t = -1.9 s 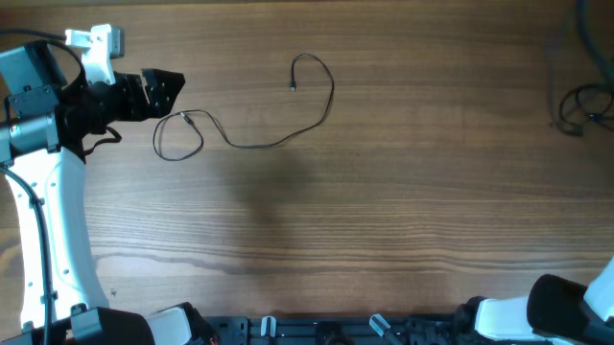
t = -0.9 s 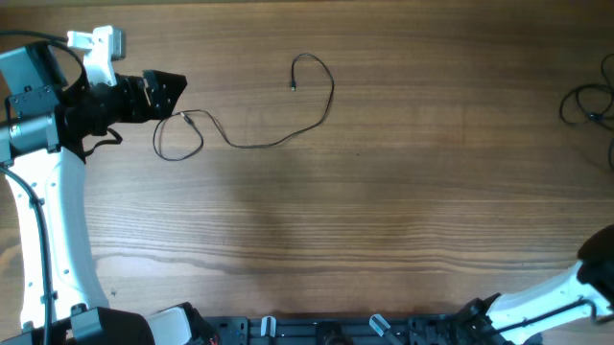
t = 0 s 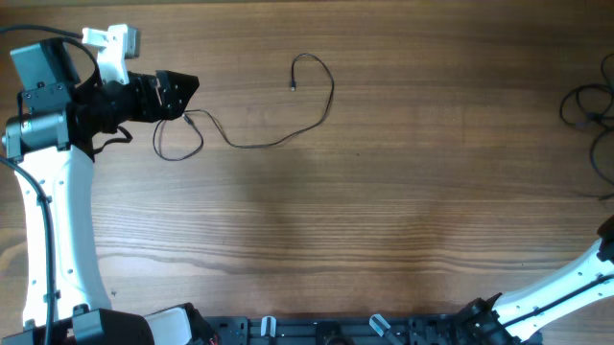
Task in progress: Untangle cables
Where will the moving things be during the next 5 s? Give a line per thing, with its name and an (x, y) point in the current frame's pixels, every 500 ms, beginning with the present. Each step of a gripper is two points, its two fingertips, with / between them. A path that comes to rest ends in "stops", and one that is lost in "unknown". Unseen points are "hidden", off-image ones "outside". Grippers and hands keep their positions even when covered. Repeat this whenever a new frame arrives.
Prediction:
robot's left gripper: (159, 80)/(197, 81) (159, 81)/(198, 82) (158, 79)/(197, 80) (157, 76)/(196, 78) (157, 76)/(196, 78) (156, 76)/(196, 79) (152, 75)/(192, 77) (104, 86)/(148, 73) (85, 95)/(128, 75) stops
robot's right gripper: outside outside outside outside outside outside outside (444, 29)/(497, 34) (319, 80)/(362, 55) (277, 110)/(307, 80) (247, 124)/(271, 94)

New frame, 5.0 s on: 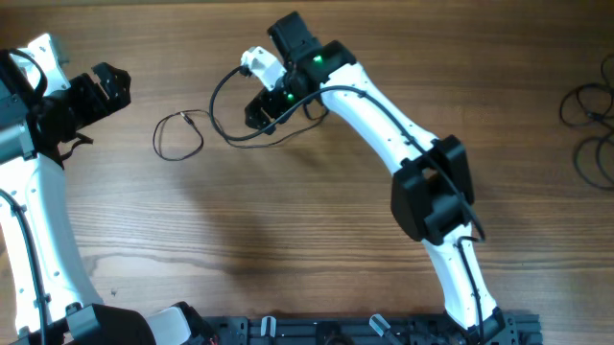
thin black cable: (247, 117) (247, 117) (247, 117) (247, 117) (247, 117) (246, 117) (245, 118) (259, 110) (287, 94) (298, 88) (298, 88)
robot's right gripper: (247, 124)/(271, 94) (210, 146)/(230, 114) (204, 155)/(222, 124) (205, 157)/(224, 125) (212, 161)/(228, 127) (220, 153)/(226, 138) (226, 148)/(227, 147) (250, 137)/(250, 136) (298, 108)/(298, 108) (299, 109)/(312, 102) (330, 104)/(347, 99)

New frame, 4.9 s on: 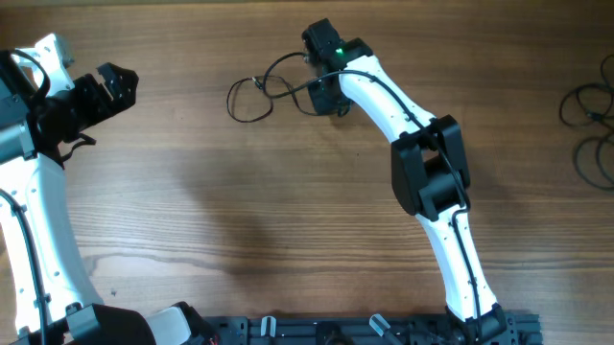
thin black cable: (298, 88) (298, 88) (298, 88) (298, 88) (298, 88) (298, 88) (298, 88) (294, 85) (327, 82) (400, 108) (481, 141)
robot's left gripper: (96, 96)/(137, 76) (99, 101)/(140, 82) (100, 102)/(140, 83) (101, 105)/(142, 87) (102, 107)/(143, 88) (103, 107)/(143, 88) (103, 107)/(144, 88) (104, 106)/(145, 88) (109, 104)/(148, 88) (128, 108)/(165, 92) (140, 106)/(177, 92)
robot's right gripper: (325, 104)/(341, 99) (338, 103)/(356, 99) (349, 105)/(372, 101) (349, 106)/(371, 106) (347, 105)/(359, 107) (346, 105)/(360, 108) (350, 107)/(356, 109) (343, 95)/(344, 95) (360, 41)/(361, 41) (430, 59)/(430, 59) (556, 59)/(556, 59)

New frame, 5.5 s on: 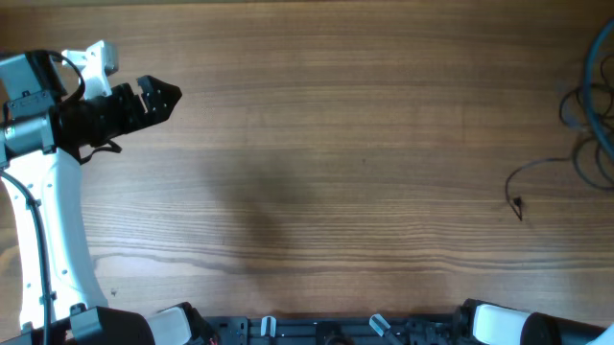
thin black cable: (561, 174) (579, 182) (597, 205) (602, 223) stops
robot's left gripper: (143, 105)/(180, 92) (147, 106)/(184, 95) (142, 96)/(181, 87) (145, 91)/(185, 84) (145, 90)/(185, 84) (154, 88)/(194, 83) (154, 88)/(194, 83) (154, 88)/(194, 83) (154, 88)/(194, 83) (152, 88)/(193, 84) (149, 89)/(190, 84)

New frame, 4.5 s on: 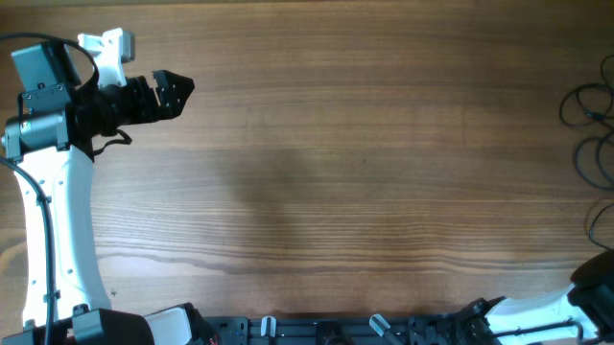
robot's left gripper: (152, 88)/(193, 84) (149, 89)/(190, 84) (171, 84)/(211, 87) (209, 73)/(254, 81) (194, 72)/(244, 71) (185, 56)/(238, 56) (187, 54)/(238, 53) (198, 50)/(249, 51) stops
robot's right gripper: outside outside (602, 56)/outside (487, 43)/(557, 56) (417, 38)/(479, 39) (392, 35)/(448, 34) (388, 30)/(442, 29) (383, 47)/(434, 47) stops

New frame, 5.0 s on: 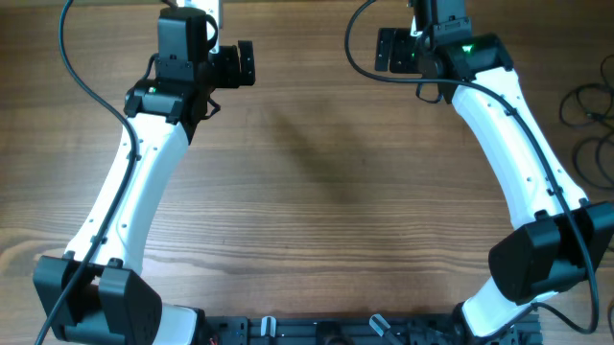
robot's left gripper: (198, 50)/(249, 51) (198, 57)/(249, 58) (193, 92)/(243, 89) (180, 141)/(230, 138) (166, 176)/(213, 168) (165, 182)/(211, 175) (164, 185)/(209, 178) (163, 184)/(208, 177) stops

